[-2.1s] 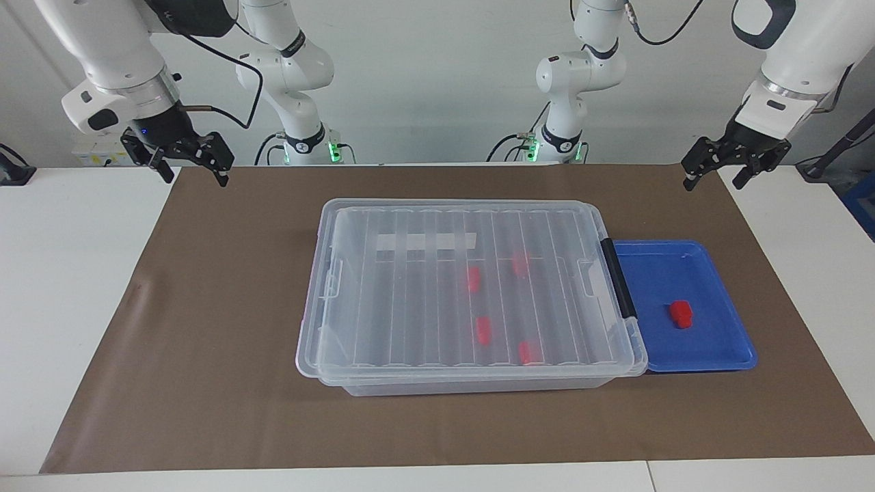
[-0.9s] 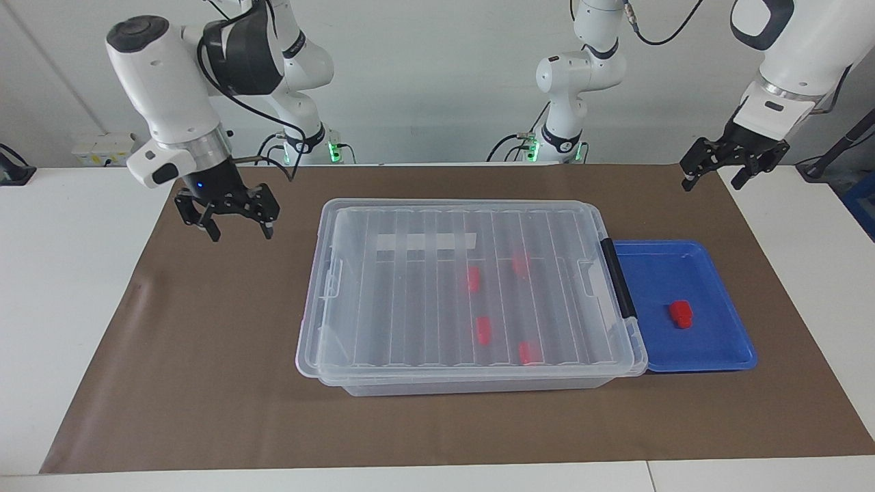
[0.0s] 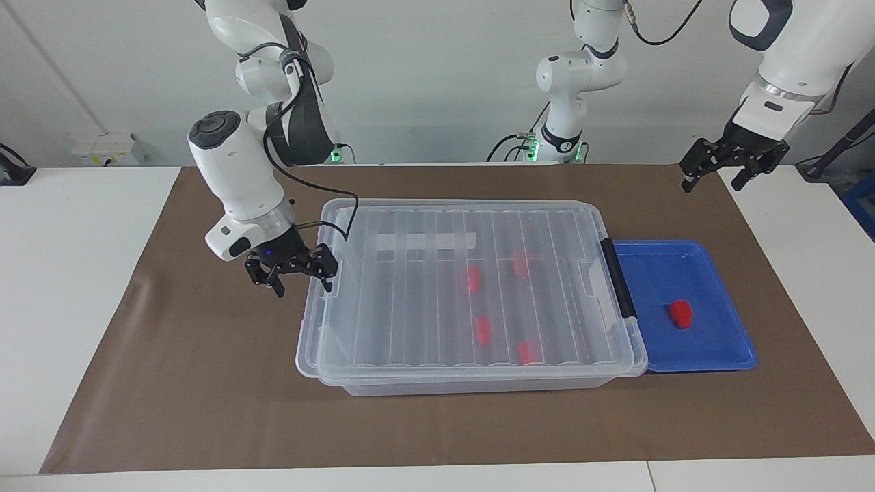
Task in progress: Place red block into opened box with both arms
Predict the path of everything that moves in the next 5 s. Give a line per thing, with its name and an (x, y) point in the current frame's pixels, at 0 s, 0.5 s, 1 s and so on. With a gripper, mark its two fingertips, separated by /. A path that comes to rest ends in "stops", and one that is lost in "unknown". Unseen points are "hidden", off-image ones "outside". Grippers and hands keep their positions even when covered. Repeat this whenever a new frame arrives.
clear plastic box lid: (466, 287) (455, 287) (419, 287) (400, 287) (383, 287) (359, 287) stops
robot's left gripper: (691, 188)/(737, 186) (691, 187)/(737, 186) (690, 188)/(736, 186) (689, 188)/(734, 186) (687, 196)/(732, 194) (693, 217)/(736, 214) (691, 241)/(732, 237) (684, 269)/(724, 266) (684, 299)/(720, 294) (678, 312)/(713, 306) (673, 315)/(708, 309)
robot's right gripper: (282, 294)/(326, 290) (255, 297)/(300, 295) (226, 299)/(272, 297) (203, 299)/(250, 297) (185, 297)/(233, 296) (166, 294)/(214, 292) (162, 292)/(211, 291) (160, 264)/(211, 264) (153, 190)/(203, 194) (160, 178)/(209, 183) (161, 178)/(211, 183)

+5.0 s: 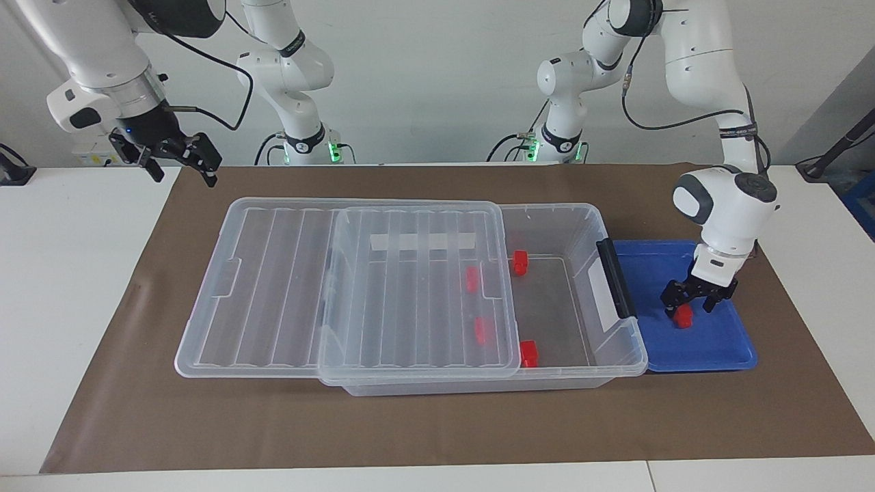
red block: (681, 314) (681, 314) (682, 315) (686, 314) (692, 309) (698, 288) (654, 283) (602, 287) (579, 300) (559, 323) (556, 326)
robot's left gripper: (673, 315)/(708, 310) (671, 317)/(706, 312) (672, 320)/(699, 317) (678, 321)/(691, 320) (686, 314)/(699, 312) (687, 287)/(701, 283) (628, 287)/(641, 282) (594, 293)/(607, 288) (562, 316)/(575, 312) (549, 332)/(562, 328) (548, 333)/(566, 328)
robot's right gripper: (162, 178)/(211, 183) (180, 178)/(229, 184) (180, 179)/(229, 184) (179, 180)/(230, 183) (180, 180)/(230, 183) (180, 180)/(230, 183) (179, 180)/(229, 183) (179, 180)/(229, 183) (178, 180)/(228, 183) (178, 181)/(227, 184) (200, 187)/(215, 188)

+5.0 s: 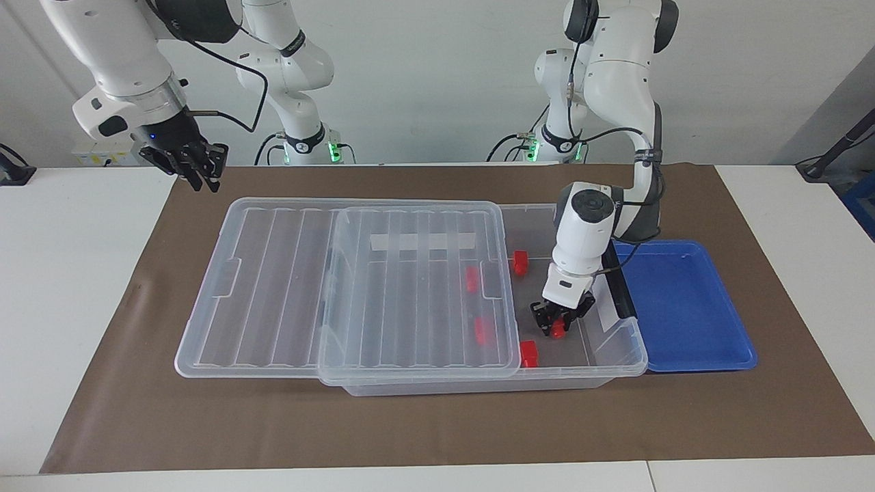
clear plastic box lid: (354, 287) (354, 287) (354, 287) (354, 287) (354, 287) (355, 287) (364, 287) (400, 287) (432, 287) (447, 287) (459, 287)
robot's left gripper: (549, 333)/(564, 329) (541, 331)/(575, 322) (545, 313)/(580, 302) (551, 299)/(587, 285) (583, 270)/(620, 254) (668, 232)/(709, 217) (692, 214)/(733, 200) (690, 212)/(731, 199) (687, 212)/(728, 200) (681, 212)/(719, 201) (681, 212)/(719, 201)
robot's right gripper: (198, 187)/(217, 188) (203, 187)/(203, 187) (186, 192)/(187, 192) (154, 223)/(154, 223) (166, 268)/(166, 268) (196, 296)/(196, 296) (220, 298)/(221, 298) (257, 297)/(257, 297) (285, 293)/(286, 293) (302, 290)/(302, 290) (306, 289)/(306, 289)

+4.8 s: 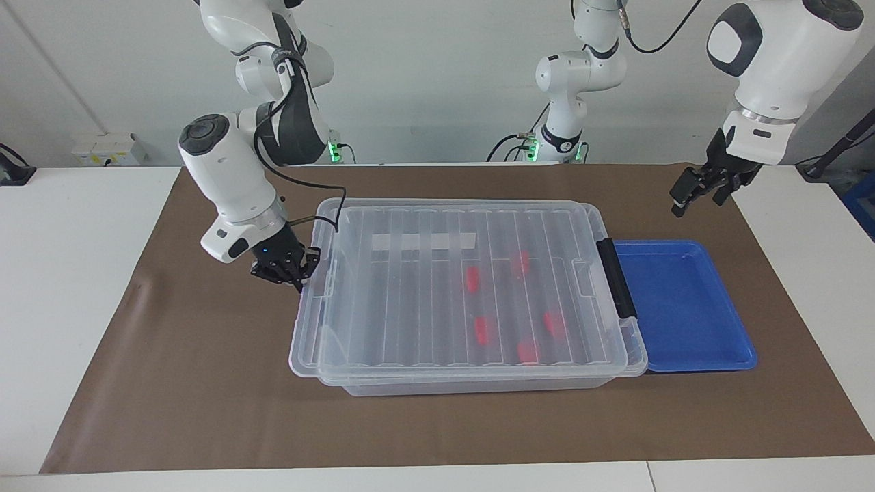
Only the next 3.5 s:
robot's right gripper: (304, 290)/(304, 290) (308, 289)/(308, 289) (305, 288)/(308, 287) (221, 273)/(261, 271) (184, 189)/(233, 193) (184, 176)/(232, 181) stops

